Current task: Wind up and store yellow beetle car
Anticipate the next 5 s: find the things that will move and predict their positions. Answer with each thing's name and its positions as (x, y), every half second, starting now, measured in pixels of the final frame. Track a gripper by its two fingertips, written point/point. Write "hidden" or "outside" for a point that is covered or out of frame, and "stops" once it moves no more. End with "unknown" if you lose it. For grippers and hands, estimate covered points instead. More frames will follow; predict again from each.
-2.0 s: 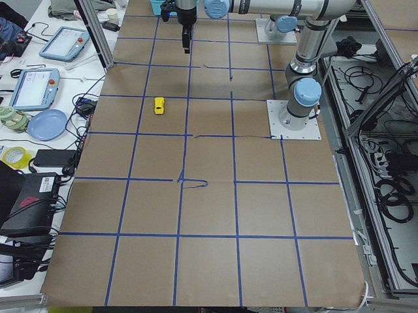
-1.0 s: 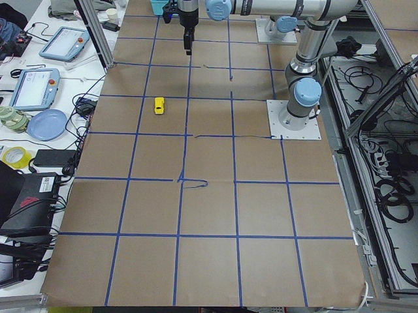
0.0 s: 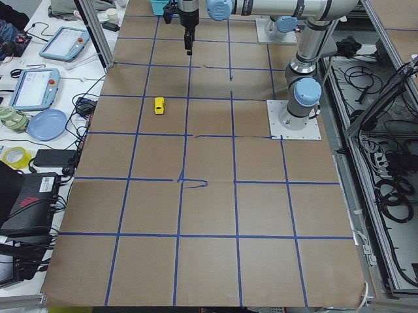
robot's left gripper: (190, 56)/(192, 42) (190, 56)/(192, 43) (190, 56)/(192, 43) (182, 60)/(181, 47) (180, 70)/(172, 57) (184, 81)/(169, 73) (177, 88)/(161, 83) (171, 96)/(155, 92) (168, 101)/(152, 98) (168, 105)/(151, 103) (167, 106)/(151, 104)

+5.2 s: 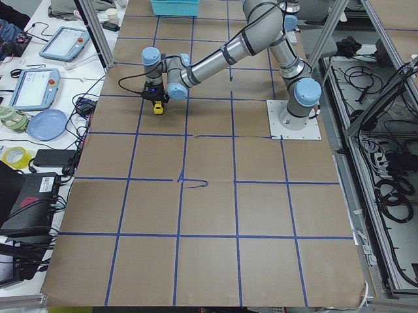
yellow toy beetle car: (158, 106) (161, 99) (164, 92) (165, 89) (165, 92) (165, 95) (164, 101) (162, 110) (160, 118) (160, 123) (160, 126)
robot's left gripper: (164, 107)/(153, 105) (162, 101)/(154, 100) (166, 89)/(158, 87) (170, 89)/(163, 88) (169, 92)/(162, 91) (169, 95)/(162, 93) (167, 102)/(160, 100) (166, 110)/(158, 109) (165, 118)/(158, 117) (165, 127)/(157, 125) (165, 133)/(157, 131)

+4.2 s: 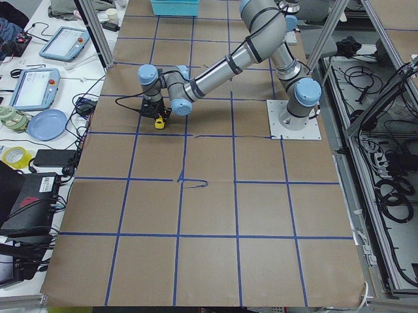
yellow toy beetle car: (160, 121) (160, 124) (160, 128) (161, 129) (166, 107) (170, 85) (172, 78) (173, 74) stops
robot's left gripper: (165, 121)/(157, 120) (165, 129)/(157, 128) (165, 135)/(157, 133) (166, 133)/(151, 130) (165, 121)/(148, 116) (166, 106)/(150, 100) (168, 98)/(153, 90) (172, 87)/(161, 75) (177, 72)/(172, 58) (185, 69)/(182, 55) (189, 68)/(187, 54)
robot's right gripper: outside outside outside outside outside outside outside outside (198, 0)/outside (185, 35)/(177, 28) (181, 57)/(166, 53)

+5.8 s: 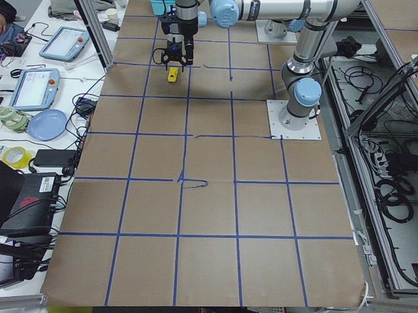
robot's left gripper: (191, 65)/(189, 52) (190, 63)/(189, 49) (191, 60)/(190, 46) (191, 60)/(190, 47) (191, 55)/(191, 41) (193, 51)/(194, 37) (194, 51)/(196, 37) stops
robot's right gripper: (182, 72)/(168, 71) (179, 74)/(171, 73) (176, 58)/(169, 56) (173, 12)/(167, 10) outside outside outside outside (178, 2)/(171, 0) outside outside

